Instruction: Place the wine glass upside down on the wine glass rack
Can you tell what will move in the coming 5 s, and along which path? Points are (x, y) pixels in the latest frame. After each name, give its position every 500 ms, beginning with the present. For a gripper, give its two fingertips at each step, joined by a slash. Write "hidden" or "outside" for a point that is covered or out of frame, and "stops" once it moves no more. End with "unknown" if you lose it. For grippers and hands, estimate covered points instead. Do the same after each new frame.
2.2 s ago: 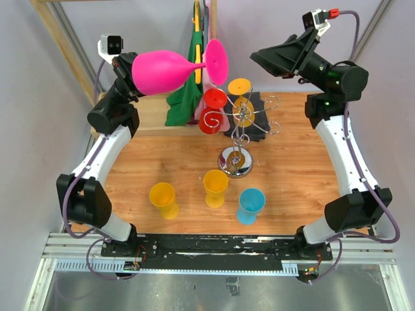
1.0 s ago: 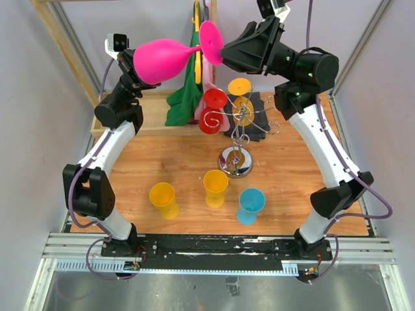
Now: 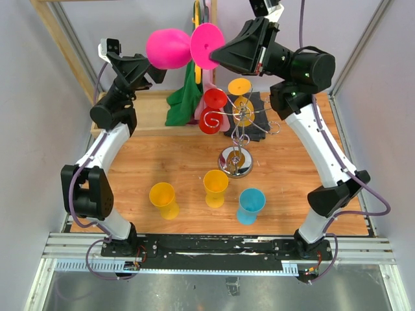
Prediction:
pink wine glass: (185, 48) (235, 45) (289, 44) (287, 59) (275, 77) (266, 92) (263, 101) (265, 106) (271, 107) (276, 105) (276, 106)
robot's left gripper: (169, 59)/(151, 57) (166, 63)/(150, 62) (165, 66)/(149, 66) (165, 70)/(149, 70) (166, 71)/(150, 71) stops
robot's right gripper: (211, 53)/(210, 53) (265, 39)/(265, 39) (298, 44)/(298, 44) (293, 63)/(293, 63) (276, 81)/(276, 81) (264, 89)/(265, 90) (264, 99)/(264, 99) (264, 105)/(264, 105) (274, 104)/(275, 104) (277, 103)/(277, 103) (276, 96)/(276, 96)

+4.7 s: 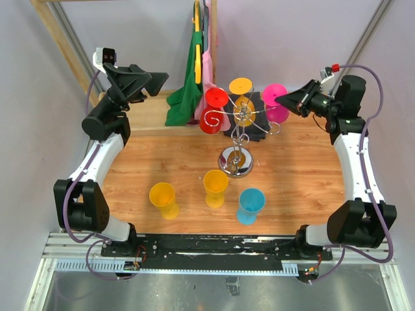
pink wine glass: (276, 104) (276, 107) (277, 111) (273, 113) (269, 113) stops
robot's left gripper: (166, 74)/(150, 73) (166, 74)/(151, 73) (167, 74)/(151, 73) (167, 74)/(151, 73) (167, 74)/(151, 73) (171, 80)/(160, 79) (164, 101)/(168, 97) (143, 152)/(153, 145) (136, 183)/(149, 176) (140, 192)/(154, 187) (141, 192)/(153, 189)
robot's right gripper: (276, 99)/(277, 100) (276, 91)/(277, 92) (276, 91)/(277, 93) (276, 88)/(278, 92) (275, 89)/(277, 94) (284, 80)/(287, 86) (294, 73)/(297, 78) (290, 76)/(293, 81) (290, 79)/(293, 84) (287, 85)/(290, 90) (286, 87)/(289, 92)

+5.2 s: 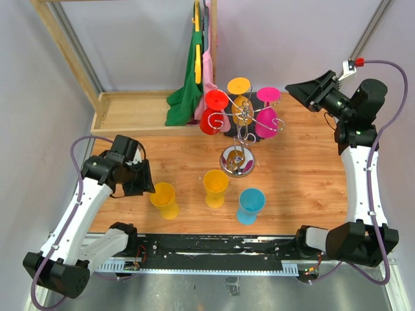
yellow wine glass: (164, 200) (165, 198) (164, 182) (164, 144) (185, 99) (207, 56) (222, 77) (211, 80) (208, 66) (207, 64) (206, 62)
robot's left gripper: (142, 193)/(154, 190) (150, 193)/(156, 192) (152, 191)/(152, 191) (135, 140)/(135, 140) (136, 79)/(136, 79) (182, 60)/(182, 60) (208, 75)/(208, 75) (202, 78)/(202, 78) (200, 66)/(200, 66) stops
robot's right gripper: (287, 87)/(290, 91) (286, 87)/(289, 92) (286, 88)/(289, 93) (287, 85)/(290, 90) (289, 80)/(292, 85) (293, 80)/(297, 83) (289, 61)/(287, 63) (274, 59)/(264, 59) (259, 66)/(247, 66) (249, 61)/(241, 61) (237, 63)/(237, 63)

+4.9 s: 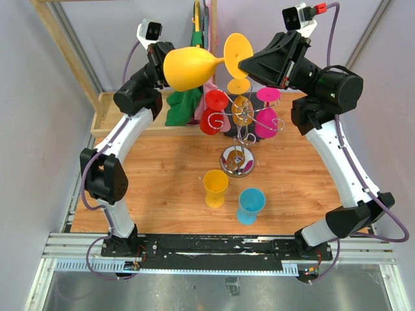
yellow wine glass: (206, 64) (209, 56) (235, 43) (284, 56) (310, 93) (306, 127) (298, 123) (288, 122) (283, 122) (279, 125) (272, 127)
robot's left gripper: (199, 66)/(199, 66) (193, 64)/(184, 64) (173, 66)/(165, 65) (172, 69)/(164, 68) (172, 71)/(164, 71) (173, 74)/(165, 73) stops
robot's right gripper: (238, 62)/(237, 62) (235, 62)/(234, 62) (250, 54)/(250, 53) (285, 58)/(285, 59) (305, 98)/(306, 98) (298, 125)/(298, 125) (294, 116)/(295, 116) (287, 114)/(287, 115) (284, 113)/(284, 113) (281, 115)/(282, 116) (274, 119)/(274, 119)

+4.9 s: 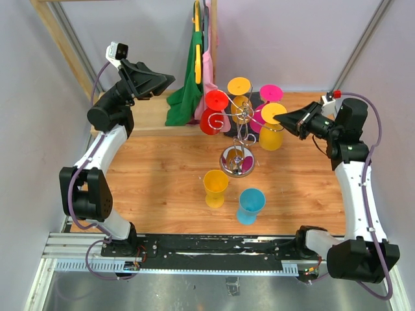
yellow wine glass: (272, 127) (270, 130) (272, 132) (275, 133) (278, 133) (281, 133) (280, 135) (278, 137) (274, 137) stops
robot's left gripper: (173, 77)/(165, 76) (173, 78)/(165, 77) (172, 81)/(164, 80) (171, 81)/(163, 81) (171, 81)/(163, 81) (172, 82)/(164, 81) (172, 82)/(164, 81) (172, 82)/(164, 81) (173, 84)/(165, 83) (177, 98)/(174, 96) (179, 128)/(184, 126)
robot's right gripper: (274, 117)/(274, 118) (272, 121)/(272, 122) (274, 123)/(274, 124) (278, 124)/(278, 124) (282, 125)/(282, 125) (283, 122)/(283, 123) (283, 116)/(284, 118) (284, 112)/(286, 117) (288, 108)/(291, 115) (305, 97)/(308, 105) (306, 94)/(310, 102)

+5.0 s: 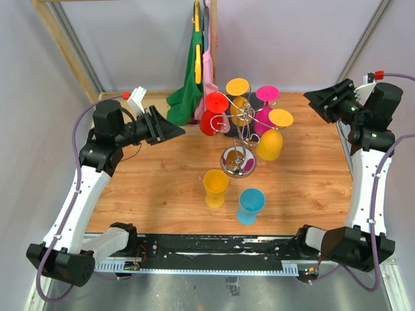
yellow wine glass: (215, 188) (215, 188) (215, 188) (215, 188) (217, 190) (207, 186) (183, 149) (174, 97) (202, 68) (231, 51) (232, 56)
robot's left gripper: (179, 132)/(184, 130) (193, 174)/(201, 175) (197, 182)/(207, 183) (201, 177)/(210, 177) (207, 180)/(208, 180) (193, 179)/(193, 179) (163, 151)/(163, 151) (148, 99)/(148, 99) (165, 68)/(165, 68) (214, 56)/(214, 56) (207, 51)/(207, 51)
robot's right gripper: (306, 94)/(310, 102) (306, 94)/(310, 102) (305, 97)/(308, 105) (305, 97)/(308, 105) (305, 97)/(308, 105) (305, 97)/(308, 105) (305, 97)/(308, 105) (305, 94)/(309, 101) (300, 92)/(303, 97) (296, 86)/(298, 90) (283, 73)/(279, 76)

